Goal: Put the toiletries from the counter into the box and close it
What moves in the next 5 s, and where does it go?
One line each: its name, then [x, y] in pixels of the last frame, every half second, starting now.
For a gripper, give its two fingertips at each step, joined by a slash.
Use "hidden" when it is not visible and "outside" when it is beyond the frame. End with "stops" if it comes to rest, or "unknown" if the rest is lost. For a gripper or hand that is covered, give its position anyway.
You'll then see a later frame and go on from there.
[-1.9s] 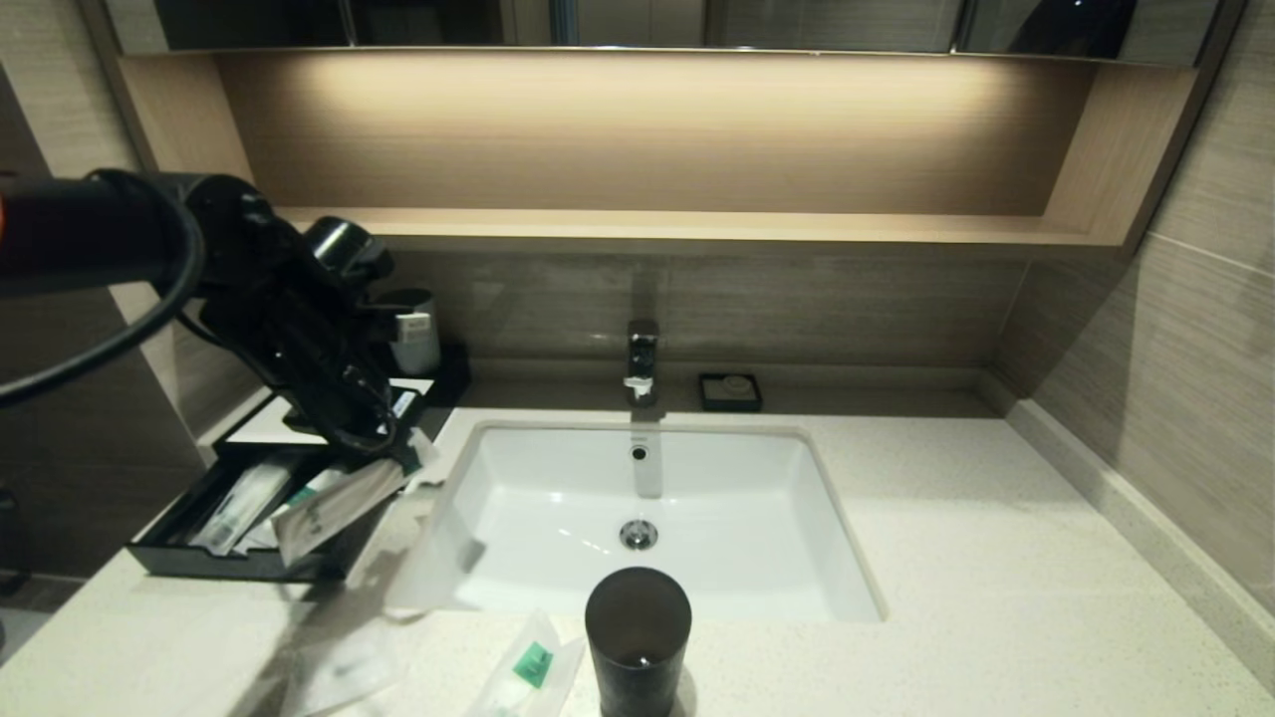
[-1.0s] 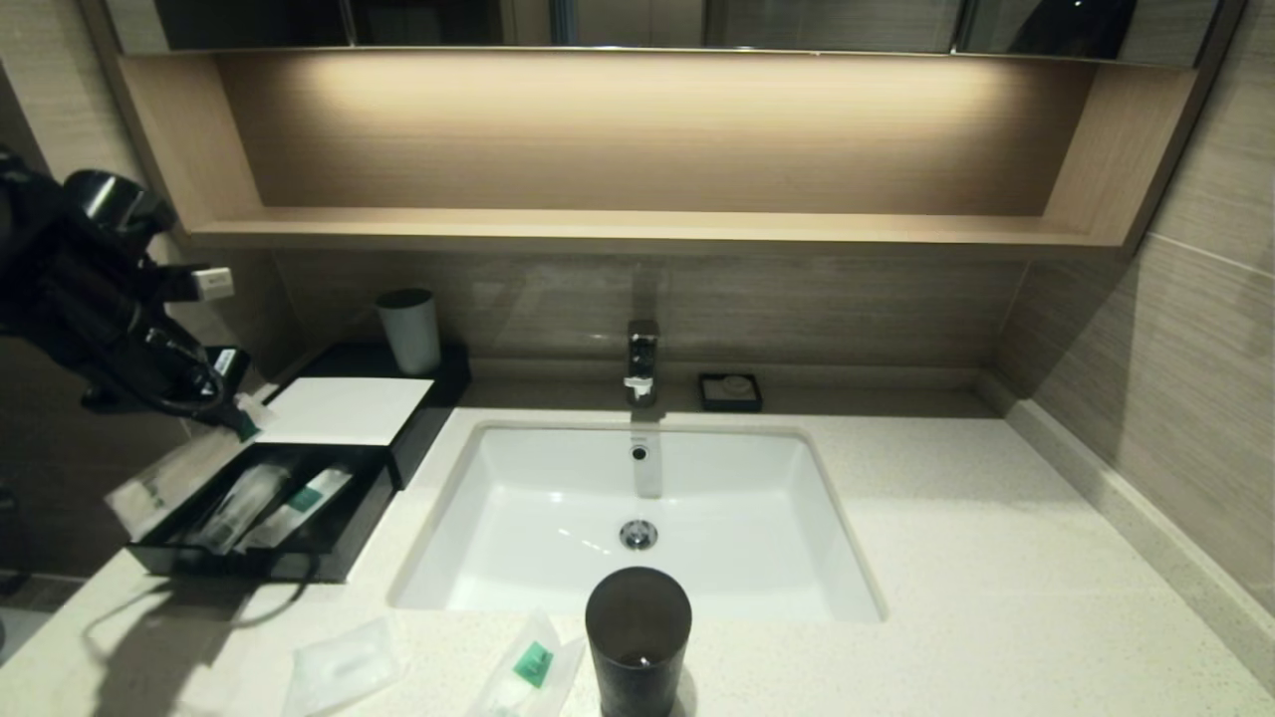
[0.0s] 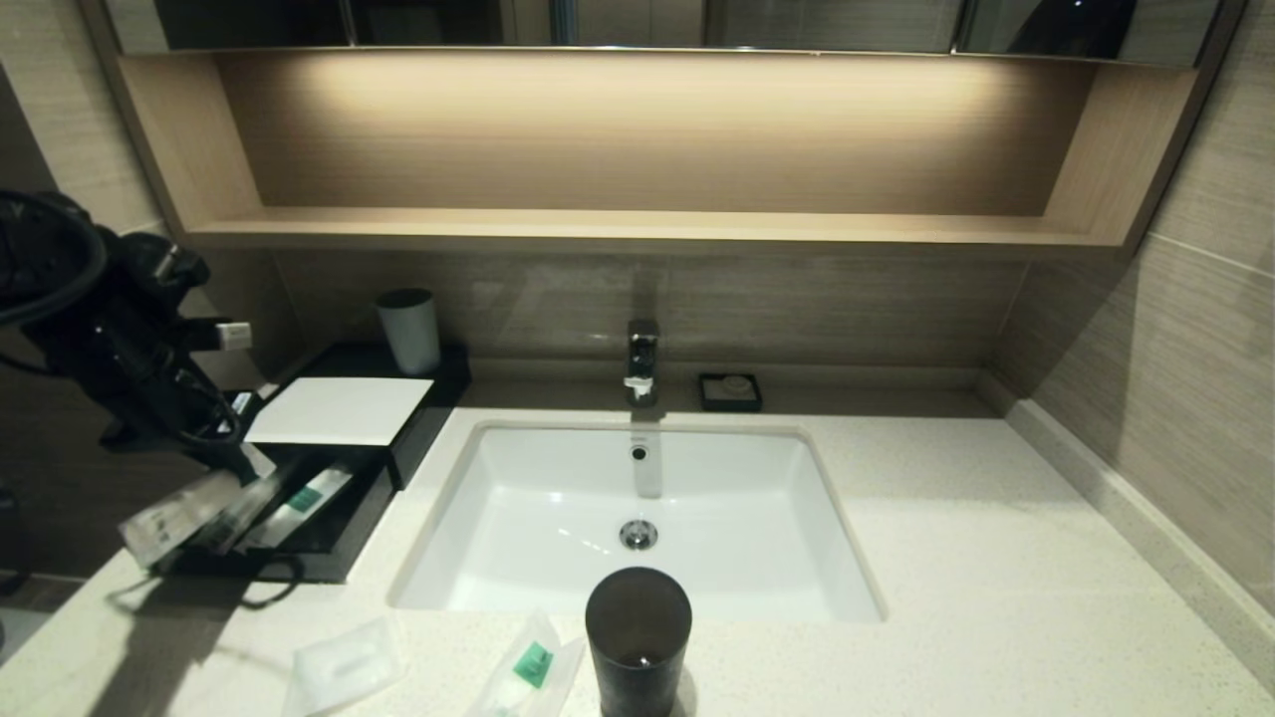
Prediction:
wrapped comb packet with green label: [197, 506] [205, 513] [214, 510] [223, 508] [227, 508] [224, 510] [221, 513] [223, 519] [226, 525] stops
robot's left gripper: [237, 472]/[239, 472] [243, 482]/[246, 482] [251, 480]/[254, 480] [260, 477]/[262, 477] [264, 473]/[266, 473] [257, 478]/[259, 478] [258, 481]/[260, 482] [243, 487]/[278, 489] [221, 480]/[292, 485] [161, 454]/[261, 455] [136, 557]/[178, 555]

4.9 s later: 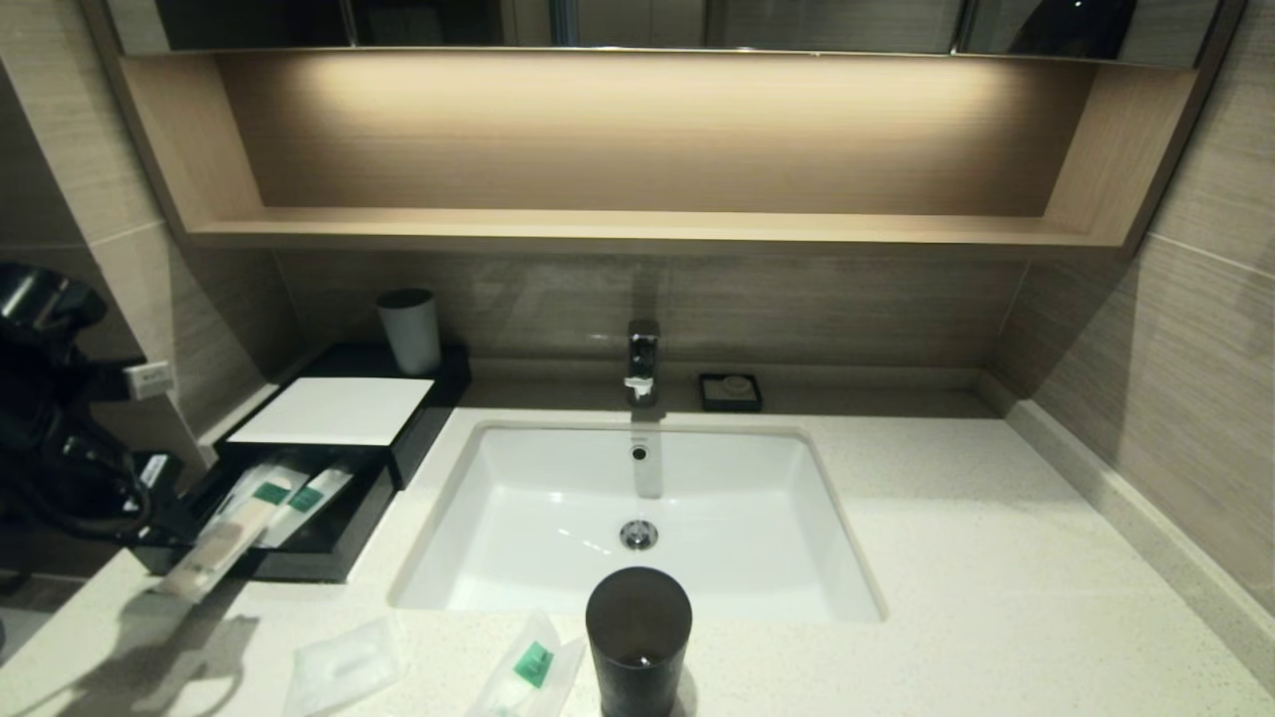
wrapped comb packet with green label: [231, 532] [231, 532] [233, 532] [236, 531] [239, 530] [243, 528] [247, 525] [253, 522] [260, 517] [264, 512] [267, 509]
robot's left gripper: [133, 540]/[191, 538] [133, 625]/[136, 624] [133, 630]/[137, 630] [149, 625]/[152, 625] [158, 617]/[161, 617] [173, 610]/[176, 610] [181, 602]/[184, 602] [190, 588]/[193, 588] [199, 582]/[202, 582] [206, 573]/[209, 573] [218, 563]/[221, 563]

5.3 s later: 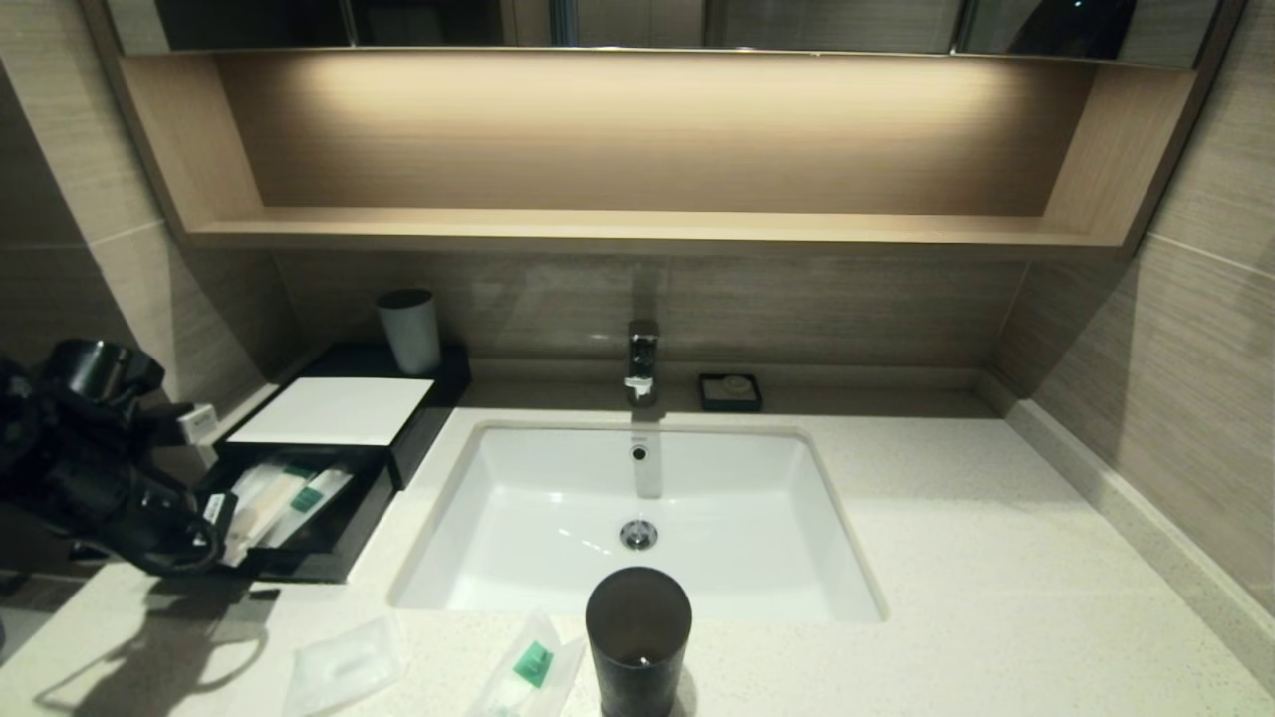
robot's left gripper: [216, 558]/[218, 558] [213, 557]/[216, 557] [214, 561]/[217, 561] [219, 561]/[222, 561] [219, 552]/[222, 552] [230, 540]/[232, 539] [235, 538]/[238, 538] [241, 542]/[243, 542] [247, 523]/[250, 523] [231, 478]/[234, 477] [247, 453]/[250, 452]

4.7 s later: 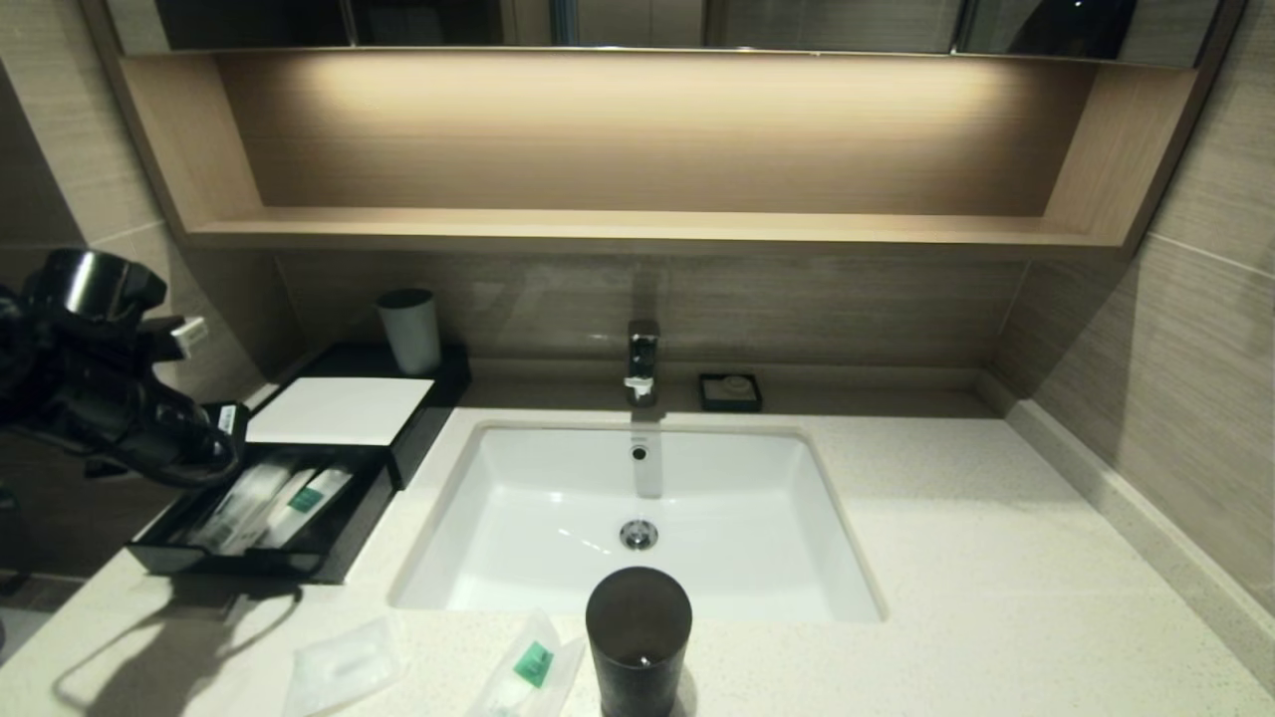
robot's left gripper: [233, 467]/[236, 467] [257, 459]/[260, 459] [229, 526]/[232, 526] [234, 609]/[238, 608] [249, 649]/[252, 648] [214, 686]/[276, 672] [206, 689]/[316, 662] [209, 689]/[334, 657] [211, 694]/[343, 659] [217, 693]/[348, 656] [275, 684]/[314, 672]

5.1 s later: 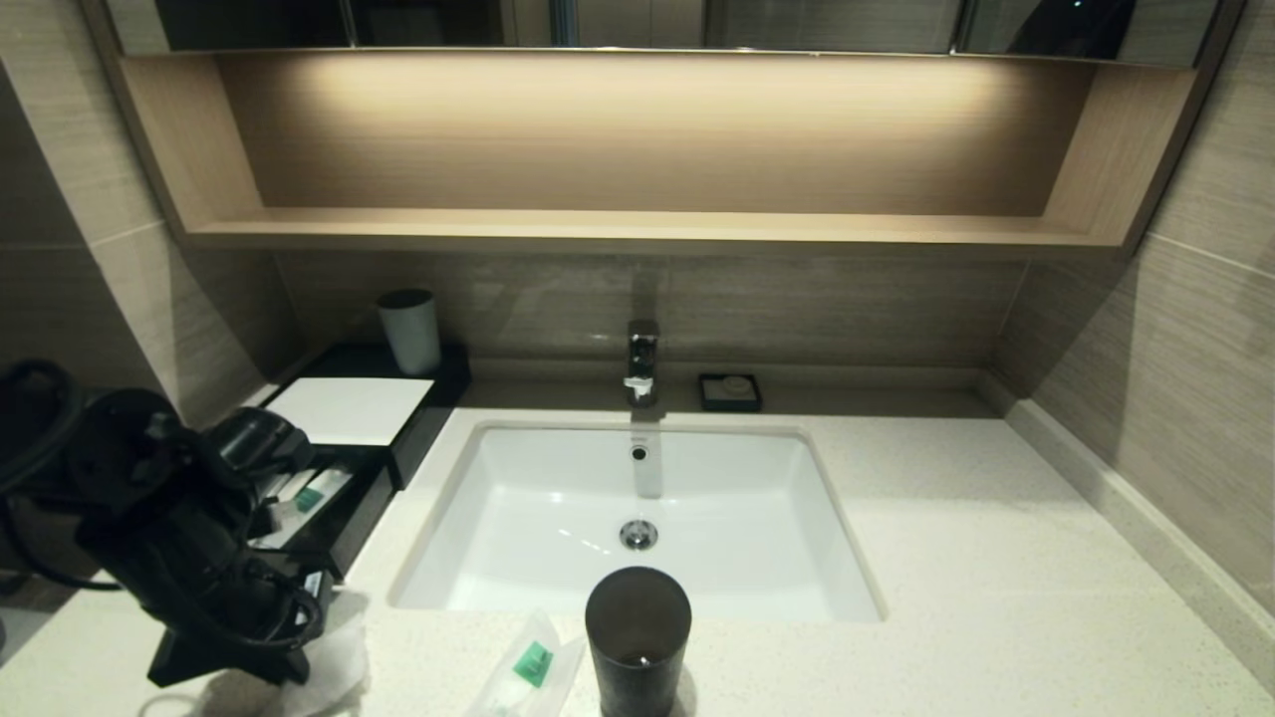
small white translucent packet: [321, 667] [316, 658] [311, 622] [310, 557] [320, 519] [329, 488] [330, 487] [331, 486] [335, 485] stops
robot's left gripper: [289, 681]/[302, 677] [293, 679]/[297, 678] [278, 642]/[281, 640] [286, 563]/[289, 562] [322, 506]/[325, 504] [305, 496]/[308, 494] [300, 493]/[303, 492] [311, 498]/[313, 497] [319, 493]/[321, 492] [325, 492]/[328, 490] [331, 495]/[334, 493]

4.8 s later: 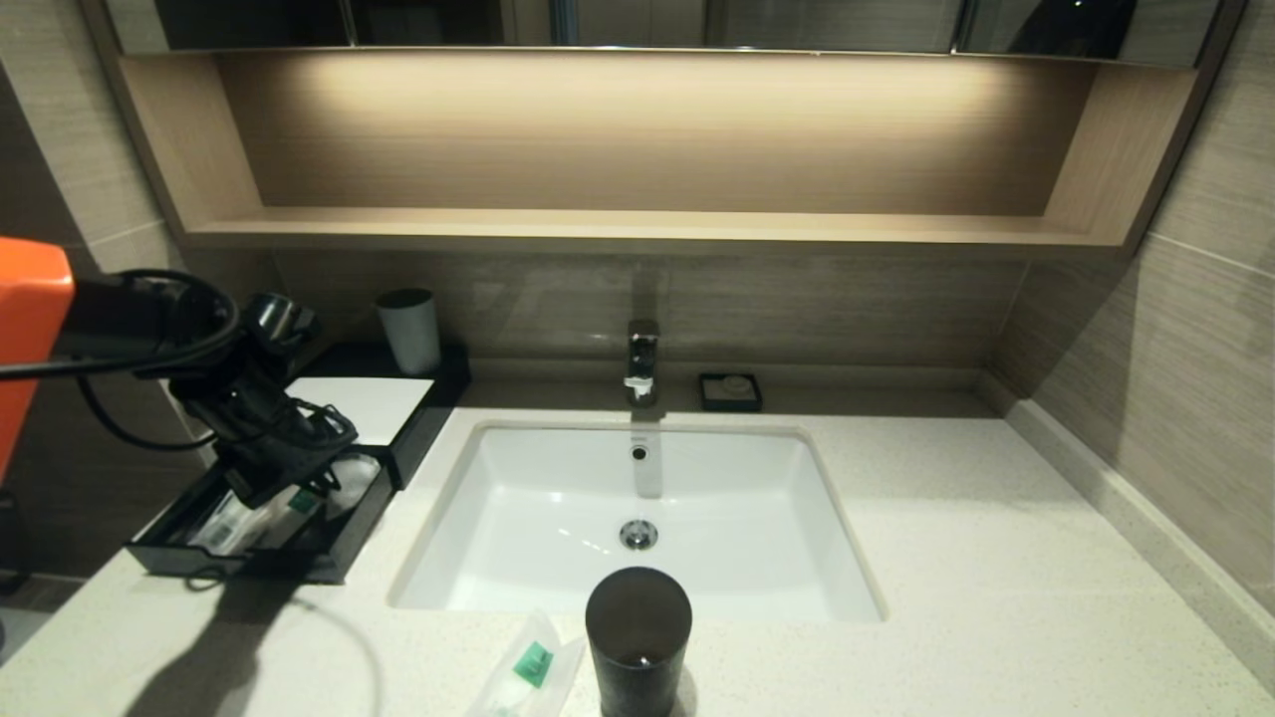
robot's left gripper: [330, 494]/[332, 492] [333, 495]/[336, 493] [336, 487]/[339, 485] [336, 490]/[339, 488] [301, 511]/[353, 476] [271, 512]/[352, 462] [243, 501]/[342, 445] [235, 460]/[339, 413] [329, 500]/[337, 498] [354, 583]/[357, 584] [415, 649]/[417, 650]

